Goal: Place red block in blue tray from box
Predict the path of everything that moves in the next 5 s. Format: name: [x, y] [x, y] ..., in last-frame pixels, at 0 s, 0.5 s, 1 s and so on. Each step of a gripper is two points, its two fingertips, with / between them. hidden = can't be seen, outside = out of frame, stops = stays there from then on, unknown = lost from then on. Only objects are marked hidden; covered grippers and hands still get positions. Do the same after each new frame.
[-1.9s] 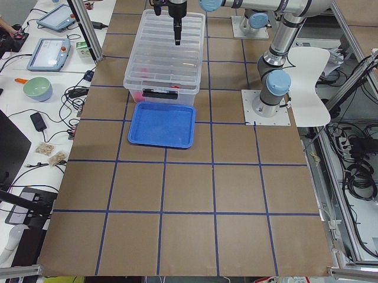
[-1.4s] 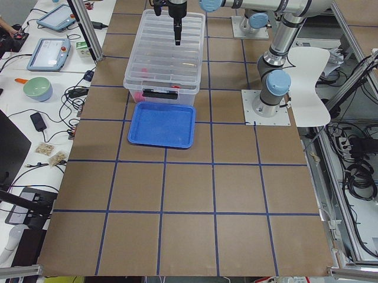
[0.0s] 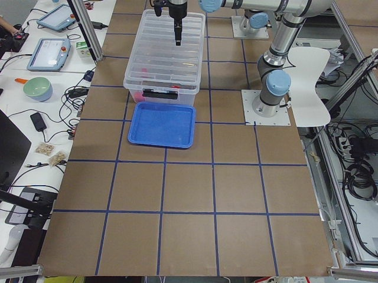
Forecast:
clear plastic box lid: [168, 47] [168, 47] [168, 47] [168, 47] [168, 45] [169, 40] [169, 37] [170, 34] [170, 31] [171, 28] [171, 26]

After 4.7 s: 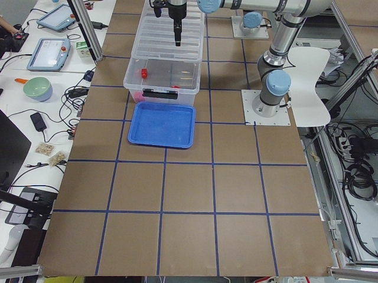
black two-finger gripper: [178, 47]/[178, 42] [178, 47]/[178, 43] [178, 47]/[178, 43] [178, 47]/[178, 43] [177, 49]/[177, 44] [178, 62]/[176, 57] [178, 76]/[176, 72] [178, 83]/[175, 79] [177, 86]/[175, 82] [177, 88]/[174, 84] [177, 90]/[174, 87]

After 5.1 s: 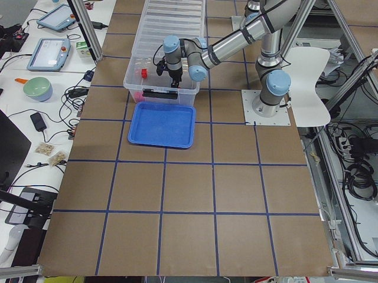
red block: [175, 88] hidden hidden hidden [169, 82] [167, 89] [163, 100] [158, 112] [159, 122] [163, 128] [163, 129]
black two-finger gripper: [177, 91]/[174, 87] [178, 91]/[175, 88] [178, 91]/[176, 88] [177, 90]/[175, 87] [174, 86]/[172, 83] [171, 91]/[169, 88] [167, 103]/[165, 100] [163, 116]/[161, 112] [162, 126]/[161, 123] [162, 133]/[161, 128] [165, 112]/[163, 107]

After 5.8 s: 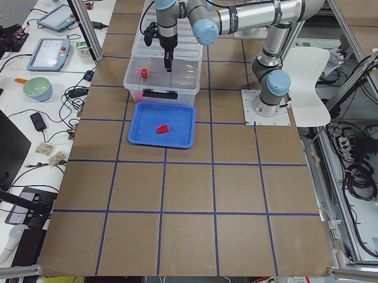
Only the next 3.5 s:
clear plastic box lid: [171, 25] [170, 30] [169, 34] [169, 39] [168, 43] [168, 47] stops
black two-finger gripper: [169, 72]/[167, 68] [173, 61]/[171, 56] [176, 50]/[175, 45] [176, 48]/[175, 43] [175, 49]/[175, 44] stops

